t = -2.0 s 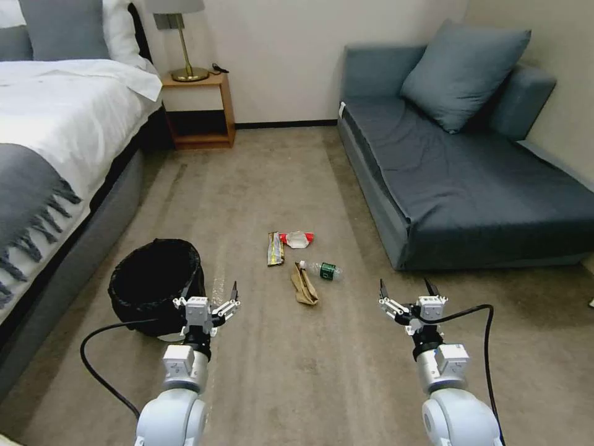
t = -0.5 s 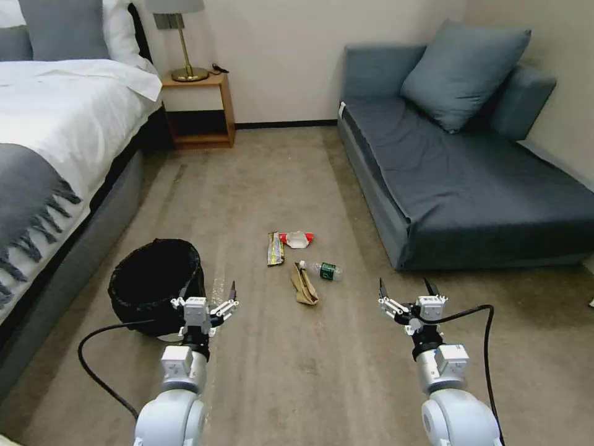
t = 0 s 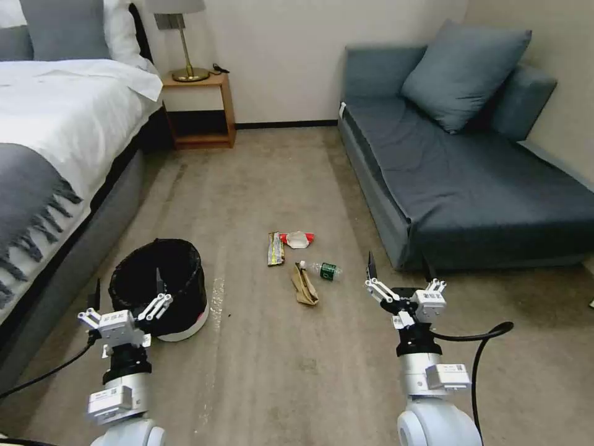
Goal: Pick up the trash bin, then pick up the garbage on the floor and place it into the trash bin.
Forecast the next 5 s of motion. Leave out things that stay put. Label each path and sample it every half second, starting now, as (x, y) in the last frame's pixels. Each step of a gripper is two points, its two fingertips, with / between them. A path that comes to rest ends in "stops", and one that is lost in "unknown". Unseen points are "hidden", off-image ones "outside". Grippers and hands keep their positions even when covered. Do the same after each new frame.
robot's left gripper: (101, 283)/(159, 272) (146, 267)/(199, 269) (133, 255)/(182, 256) (111, 235)/(155, 233) (85, 240)/(127, 234) (79, 259)/(119, 257) (91, 257)/(126, 251) (113, 266)/(145, 259) (112, 275)/(143, 269) (122, 276)/(142, 272) (127, 271)/(130, 271)
robot's right gripper: (423, 255)/(372, 254) (422, 260)/(372, 260) (427, 263)/(378, 261) (427, 263)/(377, 260) (428, 264)/(379, 261) (430, 266)/(380, 263) (433, 267)/(383, 264) (435, 271)/(386, 268) stops

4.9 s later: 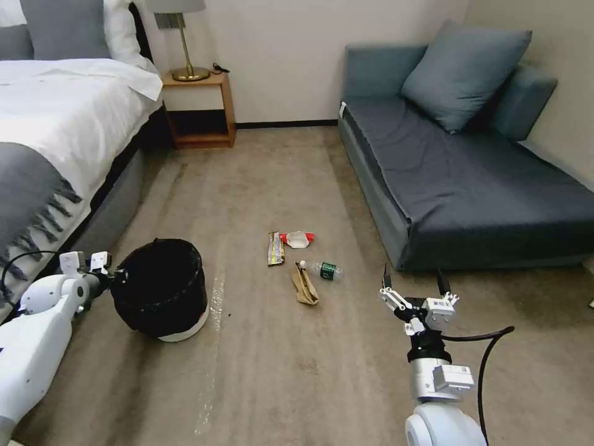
trash bin with black liner: (160, 290) (146, 271) (141, 274) (140, 275) (138, 276) (139, 280) (140, 284) (144, 288) (145, 294) (136, 304) (133, 317)
crumpled brown paper bag: (304, 284) (304, 284) (304, 284) (304, 303) (304, 321) (304, 339) (304, 356) (304, 369) (304, 369) (303, 368) (301, 361)
plastic bottle with green label: (321, 269) (321, 269) (321, 269) (322, 286) (323, 302) (325, 317) (326, 331) (328, 343) stops
red and white wrapper: (296, 240) (296, 240) (296, 240) (296, 252) (296, 265) (296, 277) (296, 287) (296, 295) stops
yellow and silver wrapper: (276, 249) (276, 249) (276, 249) (274, 263) (273, 276) (271, 288) (271, 300) (270, 308) stops
robot's left gripper: (128, 274)/(133, 272) (112, 257)/(115, 257) (101, 250)/(104, 250) (107, 253)/(109, 253) (100, 257)/(102, 257) (102, 260)/(104, 260) (106, 263)/(107, 263) (109, 268)/(110, 268) (112, 275)/(114, 275) (100, 283)/(102, 283) (95, 296)/(97, 296)
robot's right gripper: (438, 270)/(388, 266) (434, 268)/(384, 264) (425, 272)/(378, 269) (382, 281)/(338, 290) (376, 284)/(334, 293) (361, 295)/(321, 305) (330, 338)/(294, 354) (320, 364)/(290, 381) (320, 364)/(295, 377) (309, 369)/(300, 373) (305, 363)/(305, 363)

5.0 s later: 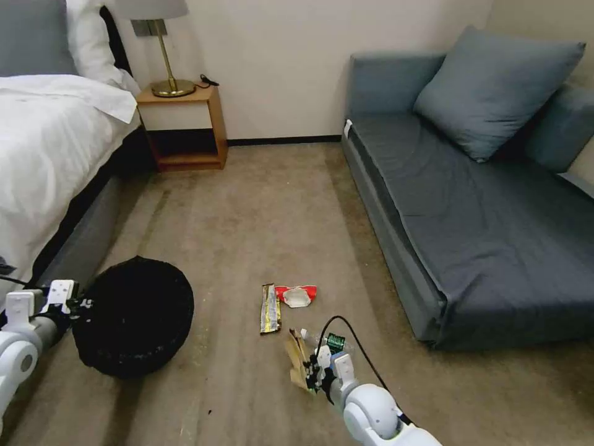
trash bin with black liner: (133, 317) (137, 319) (137, 323) (137, 326) (134, 328) (129, 332) (131, 330) (135, 331) (141, 331) (145, 331) (147, 330)
crumpled brown paper bag: (301, 361) (247, 304) (190, 303) (155, 319) (164, 343) (160, 346) (162, 345) (165, 346) (170, 345) (174, 345) (176, 344)
plastic bottle with green label: (328, 343) (328, 343) (328, 343) (328, 343) (328, 343) (328, 343) (327, 343) (314, 336) (252, 300) (180, 280) (142, 296)
robot's left gripper: (95, 296)/(97, 296) (98, 302)/(100, 302) (99, 307)/(101, 307) (101, 306)/(103, 306) (96, 307)/(98, 307) (89, 314)/(91, 314) (92, 310)/(94, 310) (95, 311)/(97, 311) (98, 309)/(100, 309) (108, 311)/(109, 311) (108, 309)/(110, 309)
robot's right gripper: (305, 363)/(305, 363) (240, 294)/(240, 294) (133, 300)/(132, 300) (158, 303)/(138, 316) (206, 265)/(164, 281) (323, 317)/(302, 341) (337, 327)/(321, 351) (329, 339)/(323, 350) (291, 306)/(285, 313) (182, 281)/(172, 288) (143, 302)/(132, 309)

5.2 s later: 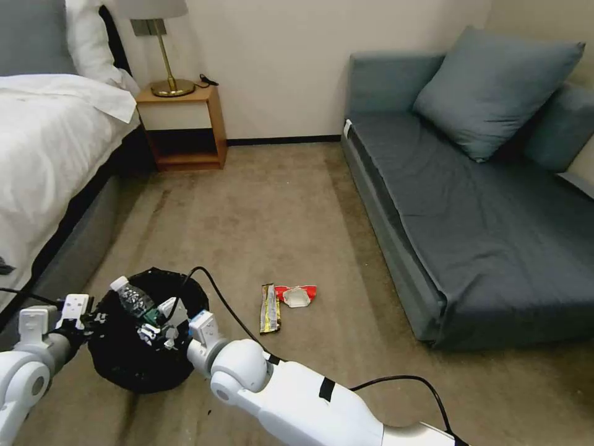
trash bin with black liner: (148, 330) (146, 330) (139, 327) (133, 323) (130, 323) (128, 323) (128, 326) (128, 329) (129, 331) (132, 333) (134, 334)
crumpled brown paper bag: (176, 344) (174, 344) (169, 341) (165, 338) (163, 339) (162, 340) (161, 342) (161, 344) (161, 345) (163, 347) (166, 348)
plastic bottle with green label: (140, 306) (147, 342) (144, 346) (142, 349) (141, 351) (140, 352) (140, 354) (139, 356) (140, 357) stops
red and white wrapper: (296, 295) (296, 295) (296, 295) (296, 295) (296, 324) (295, 352) (295, 350) (295, 347) (264, 331) (187, 294) (130, 298)
yellow and silver wrapper: (270, 308) (270, 308) (270, 308) (270, 308) (268, 339) (265, 370) stops
robot's left gripper: (110, 309)/(112, 309) (106, 309)/(108, 309) (96, 307)/(98, 307) (93, 306)/(94, 306) (91, 305)/(92, 305) (87, 310)/(89, 310) (75, 315)/(77, 315) (84, 314)/(86, 314) (87, 312)/(89, 312) (93, 313)/(94, 313) (95, 315)/(97, 315)
robot's right gripper: (150, 307)/(133, 318) (158, 300)/(117, 329) (254, 253)/(217, 275) (315, 269)/(278, 285) (306, 277)/(271, 294) (298, 305)/(270, 331) (303, 327)/(289, 358) (301, 339)/(295, 354) (301, 342)/(300, 343) (241, 286)/(241, 286) (140, 301)/(139, 301)

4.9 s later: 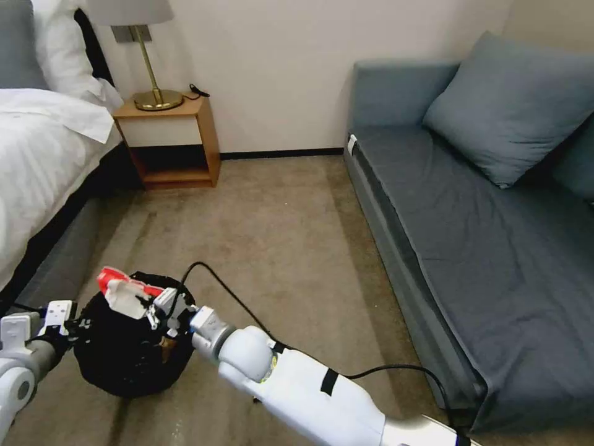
trash bin with black liner: (135, 334) (133, 334) (130, 334) (123, 334) (117, 335) (114, 335) (112, 333) (115, 333) (123, 334) (127, 333) (129, 333)
crumpled brown paper bag: (166, 348) (165, 348) hidden (157, 348) (152, 348) (150, 348) (148, 346) (151, 346) (157, 347) (160, 348) hidden
plastic bottle with green label: (145, 359) (143, 359) (140, 359) (134, 359) (129, 360) (126, 360) (124, 358) (127, 358) (134, 359) (138, 359) (140, 359)
red and white wrapper: (130, 292) (140, 318) (154, 332) (150, 332) (146, 332) (144, 331) (142, 330) (145, 330) (151, 331) (154, 331) (156, 330)
yellow and silver wrapper: (265, 367) (265, 367) (265, 367) (265, 367) (265, 367) (265, 367) (264, 367) (261, 344) (222, 280) (129, 295) (138, 321)
robot's left gripper: (95, 315)/(96, 315) (94, 314)/(96, 314) (90, 314)/(92, 314) (81, 318)/(83, 317) (73, 316)/(75, 316) (73, 316)/(75, 315) (69, 315)/(71, 315) (73, 315)/(74, 314) (81, 316)/(83, 316) (86, 315)/(88, 314) (88, 315)/(89, 315)
robot's right gripper: (140, 295)/(139, 296) (139, 311)/(130, 321) (167, 276)/(134, 303) (285, 314)/(256, 337) (286, 349)/(259, 371) (276, 362)/(253, 382) (267, 376)/(259, 383) (270, 357)/(270, 357) (237, 282)/(237, 282) (144, 310)/(143, 310) (148, 330)/(142, 334)

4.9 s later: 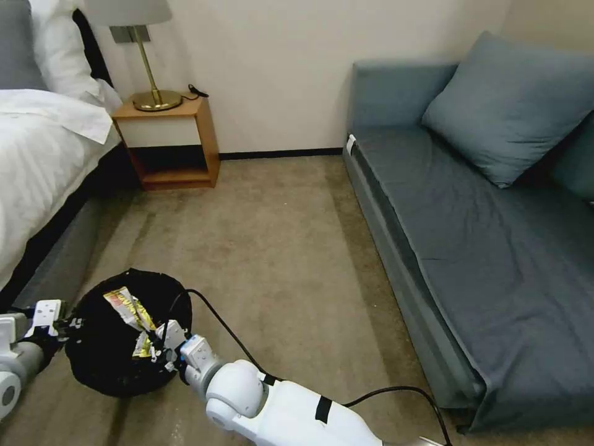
trash bin with black liner: (128, 333) (129, 332) (126, 327) (127, 324) (127, 323) (112, 317) (115, 328) stops
crumpled brown paper bag: hidden hidden (163, 338) (164, 334) (163, 330) (144, 314) hidden hidden hidden hidden hidden
plastic bottle with green label: (139, 359) (141, 357) (140, 350) (142, 347) (139, 344) (113, 330) hidden hidden hidden hidden hidden
red and white wrapper: (156, 330) (157, 329) (156, 323) (156, 320) (155, 319) (135, 314) (128, 335) stops
yellow and silver wrapper: (135, 321) (147, 321) hidden hidden hidden (111, 314) (98, 348) (97, 346) (97, 346) (97, 346) hidden
robot's left gripper: (87, 314)/(89, 314) (89, 315)/(90, 315) (83, 312)/(84, 312) (87, 311)/(88, 310) (86, 311)/(88, 310) (65, 319)/(66, 318) (70, 336)/(71, 335) (62, 340)/(73, 332) (28, 350)/(64, 329) (79, 282)/(124, 274) (95, 279)/(150, 281)
robot's right gripper: (148, 332)/(148, 333) (152, 320)/(128, 339) (234, 250)/(192, 268) (382, 251)/(335, 261) (418, 275)/(370, 279) stops

